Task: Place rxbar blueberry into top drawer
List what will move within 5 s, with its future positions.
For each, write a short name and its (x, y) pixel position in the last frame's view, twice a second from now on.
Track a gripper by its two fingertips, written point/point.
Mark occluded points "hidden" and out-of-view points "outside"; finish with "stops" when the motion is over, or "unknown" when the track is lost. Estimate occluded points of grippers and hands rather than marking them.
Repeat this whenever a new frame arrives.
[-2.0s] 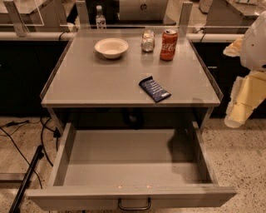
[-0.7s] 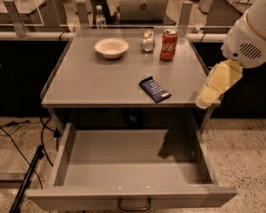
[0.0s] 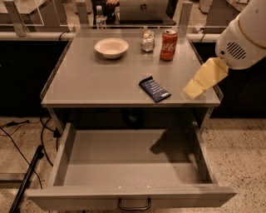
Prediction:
robot gripper: (185, 96)/(205, 70) (176, 106)/(200, 78) (165, 106)/(194, 80) (157, 102)/(189, 78) (153, 98)/(186, 76) (151, 102)/(183, 80) (145, 103)/(177, 82) (137, 102)/(168, 82) (132, 100)/(162, 82) (133, 99)/(161, 81) (135, 98)/(162, 81)

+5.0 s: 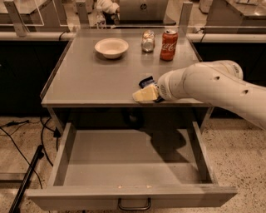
blue rxbar blueberry bar: (155, 89) (155, 89) (154, 89) (151, 90) (150, 90) (152, 90) (155, 89) (159, 92) (160, 94) (162, 105) (163, 119)
robot gripper: (135, 98)/(162, 81) (134, 97)/(161, 81) (136, 95)/(159, 82) (139, 93)/(156, 84) (141, 93)/(154, 85) (143, 92)/(155, 85) (146, 91)/(157, 84) (150, 94)/(159, 86) (151, 97)/(160, 87) (153, 109)/(162, 95) (155, 123)/(162, 107)

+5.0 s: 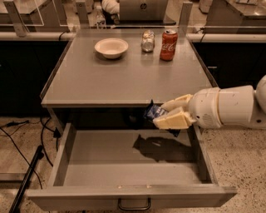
blue rxbar blueberry bar: (163, 119) (156, 132) (153, 141) (150, 144) (145, 149) (143, 153) (141, 155) (141, 157) (140, 159) (141, 157) (141, 156)
robot gripper: (155, 123)/(162, 107) (148, 138)/(153, 121) (145, 148)/(149, 129) (144, 151)/(146, 133) (139, 156)/(140, 139) (137, 159)/(137, 142) (136, 161)/(136, 145) (136, 163)/(136, 147) (136, 166)/(136, 149) (139, 173)/(138, 139) (141, 180)/(141, 128)

